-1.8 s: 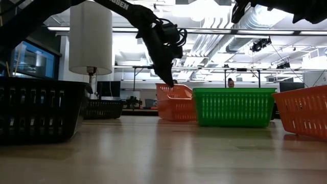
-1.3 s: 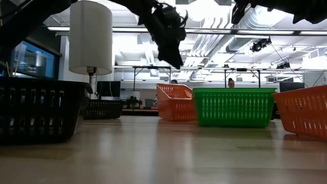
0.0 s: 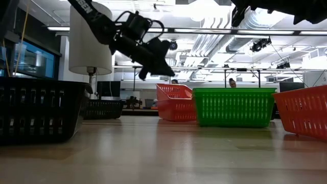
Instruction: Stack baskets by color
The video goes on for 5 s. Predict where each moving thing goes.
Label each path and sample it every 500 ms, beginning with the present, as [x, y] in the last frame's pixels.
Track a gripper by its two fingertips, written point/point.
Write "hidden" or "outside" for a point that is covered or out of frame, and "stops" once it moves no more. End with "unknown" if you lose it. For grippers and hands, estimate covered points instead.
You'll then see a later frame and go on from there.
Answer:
orange plastic basket: [179, 100] [179, 103] [180, 106] stops
orange plastic basket: [316, 112] [316, 112] [316, 112] [316, 112] [316, 112] [316, 112] [316, 112] [316, 112] [316, 112] [309, 103] [276, 61]
robot's left gripper: [174, 75]/[174, 75] [172, 88]/[172, 88] [172, 33]/[172, 33] outside outside outside outside outside outside stops
robot's right gripper: outside outside outside outside outside outside outside [302, 3]/[290, 27] [322, 66]/[299, 73] [316, 98]/[298, 102] [318, 112]/[308, 114]

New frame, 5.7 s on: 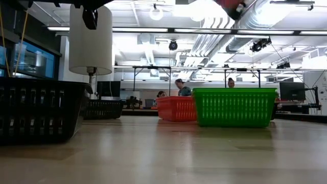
orange plastic basket: [229, 2] [211, 4] [195, 12] [185, 43] [184, 76] [187, 89] [187, 93] [186, 101] [185, 105] stops
robot's right gripper: outside outside [192, 8]/[192, 8] [192, 43]/[192, 43] [180, 68]/[180, 68] [179, 82]/[179, 82] [179, 81]/[178, 82] [183, 67]/[180, 70] [211, 50]/[208, 59] [210, 10]/[209, 23] [212, 2]/[210, 13]

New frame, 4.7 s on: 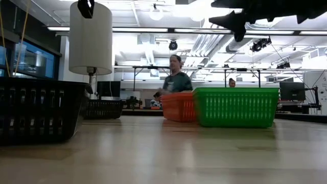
black plastic basket: [36, 110] [36, 110] [36, 110] [36, 110] [36, 110] [36, 110] [36, 110] [42, 87] [61, 32] [93, 3] [98, 10]
robot's left gripper: outside outside outside outside outside [54, 55]/[36, 38] [38, 113]/[20, 109] [33, 119]/[32, 118] [89, 44]/[89, 44] outside [112, 15]/[112, 15]
robot's right gripper: [212, 6]/[210, 20] [212, 5]/[212, 7] [213, 2]/[213, 2] [213, 2]/[213, 2] [213, 2]/[213, 2] [213, 5]/[213, 5] [213, 10]/[213, 10] [213, 12]/[213, 12] [213, 11]/[213, 11] outside outside

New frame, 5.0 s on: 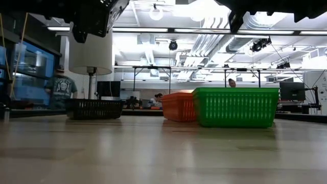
black plastic basket: [98, 10] [98, 27] [100, 58] [97, 73] [94, 87] [95, 88] [98, 85] [98, 92] [97, 102] [96, 106] [96, 106]
robot's left gripper: [112, 15]/[112, 15] [113, 12]/[113, 11] [100, 59]/[100, 59] [94, 83]/[94, 83] [92, 87]/[92, 87] [97, 88]/[97, 88] [96, 87]/[96, 87] [95, 87]/[97, 86] [97, 84]/[101, 82] [104, 50]/[106, 48] outside
robot's right gripper: outside outside outside outside outside outside [214, 0]/[214, 0] [214, 0]/[214, 0] [214, 5]/[214, 5] [214, 4]/[214, 4] [213, 2]/[213, 2]

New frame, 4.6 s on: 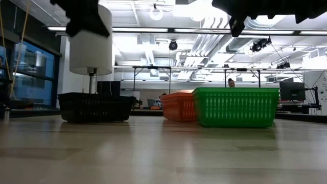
black plastic basket: hidden hidden hidden hidden hidden hidden hidden hidden [223, 46] [234, 7] [235, 7]
robot's left gripper: [108, 38]/[109, 37] outside outside outside outside outside stops
robot's right gripper: [213, 3]/[213, 3] [213, 2]/[213, 2] outside outside outside [228, 59]/[235, 62] [248, 104]/[260, 104] [257, 115]/[261, 115] [230, 57]/[230, 57] [230, 17]/[230, 17] [230, 16]/[230, 16]

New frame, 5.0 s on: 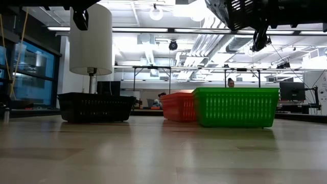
black plastic basket: [96, 106] [96, 106] [96, 106] [96, 106] [96, 106] [98, 106] [110, 106] [121, 106] stops
black plastic basket: [96, 109] [96, 109] [96, 109] [96, 109] [96, 109] [98, 109] [109, 110] [121, 110] stops
black plastic basket: [235, 7] [205, 15] [175, 24] [147, 35] [128, 54] [116, 62] [119, 75] [123, 88] [122, 90] [121, 92] [120, 93]
robot's right gripper: [230, 16]/[230, 16] [231, 14]/[231, 14] [202, 20]/[202, 20] [158, 40]/[158, 40] [135, 49]/[135, 49] [115, 51]/[115, 51] [109, 62]/[109, 62] [122, 75]/[122, 75] [122, 75]/[122, 75] [124, 76]/[121, 74] [122, 75]/[116, 70]

